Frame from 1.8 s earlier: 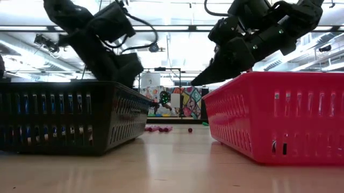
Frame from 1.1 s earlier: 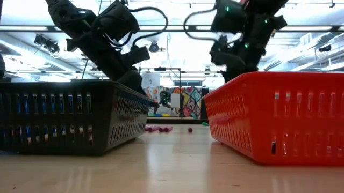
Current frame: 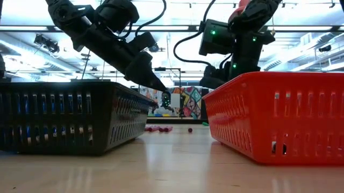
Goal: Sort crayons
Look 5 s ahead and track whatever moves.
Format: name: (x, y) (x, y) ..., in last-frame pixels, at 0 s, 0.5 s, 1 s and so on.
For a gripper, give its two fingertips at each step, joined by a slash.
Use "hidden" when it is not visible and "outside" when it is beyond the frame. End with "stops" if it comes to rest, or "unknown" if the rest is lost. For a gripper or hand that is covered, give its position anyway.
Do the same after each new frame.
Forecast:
pink crayon: hidden hidden hidden hidden hidden (304, 71) (341, 69) hidden hidden hidden hidden
pink crayon: hidden (207, 129) (200, 129) stops
pink crayon: (190, 130) (185, 130) (174, 130) stops
robot's left gripper: (163, 88)/(165, 89) (163, 88)/(165, 89) (160, 92)/(162, 93) (154, 99)/(154, 102) (147, 105)/(147, 108) (145, 107)/(145, 110) (146, 106)/(146, 109) (148, 105)/(148, 108) (148, 105)/(148, 108) (148, 105)/(148, 107) (142, 112)/(142, 114)
robot's right gripper: (224, 128)/(230, 128) (228, 131)/(234, 132) (235, 133)/(235, 133) (235, 123)/(236, 123) (252, 89)/(252, 90) (311, 69)/(313, 70) outside outside (314, 80)/(326, 83) (249, 87)/(257, 89) (202, 114)/(209, 115)

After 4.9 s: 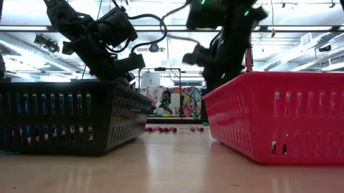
pink crayon: (200, 129) (200, 129) (202, 128) (201, 128) (205, 121) (225, 97) (249, 73) hidden hidden hidden hidden
pink crayon: (192, 129) (192, 129) (197, 128) (198, 129) (203, 121) (224, 98) (248, 73) hidden hidden hidden hidden
robot's left gripper: (143, 111)/(142, 114) (142, 112)/(142, 115) (141, 112)/(141, 115) (140, 113)/(140, 116) (138, 115)/(138, 118) (137, 115)/(137, 118) (137, 115)/(137, 118) (137, 116)/(136, 119) (137, 115)/(136, 119) (136, 109)/(135, 112) (125, 90)/(125, 91)
robot's right gripper: (209, 109)/(216, 111) (196, 123)/(203, 124) (194, 131)/(201, 131) (198, 134)/(201, 134) (201, 130)/(202, 130) (208, 92)/(209, 92) (279, 74)/(280, 74) outside (325, 79)/(336, 81) (234, 76)/(241, 78) (189, 102)/(195, 104)

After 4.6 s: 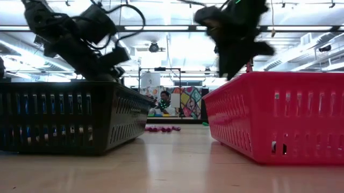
pink crayon: (176, 129) (176, 129) (176, 129) (180, 128) (185, 128) (188, 128) (211, 112) hidden hidden (337, 68) (342, 68)
robot's left gripper: (135, 104)/(134, 107) (123, 89)/(123, 90) (118, 85)/(118, 85) stops
robot's right gripper: (219, 79)/(226, 82) (182, 106)/(188, 108) (173, 118)/(179, 118) (175, 126)/(180, 125) (180, 132)/(184, 132) (185, 132)/(185, 132) (208, 114)/(209, 114) (252, 87)/(253, 87) (309, 75)/(311, 75) outside outside

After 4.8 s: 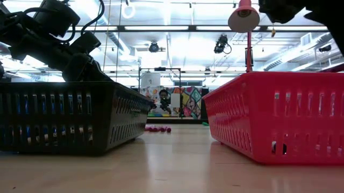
pink crayon: (169, 129) (169, 129) (169, 129) (169, 129) (169, 129) (169, 129) (172, 130) (177, 129) (178, 129) (179, 129) (185, 116)
robot's right gripper: outside outside outside (309, 75)/(317, 75) (220, 79)/(225, 81) (182, 94)/(187, 96) (166, 121)/(171, 121) (171, 130)/(176, 129) (173, 133)/(176, 133) (175, 133)/(176, 133) (181, 117)/(182, 117)

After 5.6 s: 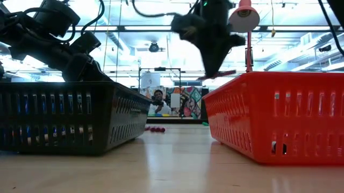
pink crayon: (217, 75) (258, 59) (304, 51) hidden hidden hidden hidden hidden hidden hidden hidden
robot's right gripper: (211, 78)/(212, 78) (250, 64)/(251, 64) (295, 49)/(297, 49) outside outside (336, 99)/outside (270, 90)/(278, 90) (203, 98)/(209, 99) (162, 115)/(168, 116) (156, 123)/(162, 123) (160, 124)/(166, 123)

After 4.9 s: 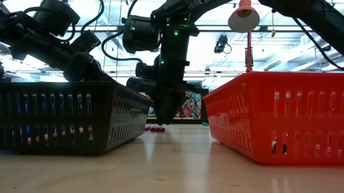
pink crayon: (162, 129) (166, 129) (168, 129) (174, 128) (195, 125) (214, 122) hidden (297, 56) hidden hidden hidden
robot's right gripper: (160, 124)/(166, 123) (160, 129)/(166, 129) (162, 135)/(168, 134) (167, 134)/(167, 134) (184, 127)/(185, 127) (236, 115)/(236, 114) (247, 82)/(248, 81) (317, 67)/(319, 66) (338, 103)/(342, 101) (335, 89)/(340, 87) (228, 81)/(234, 81)

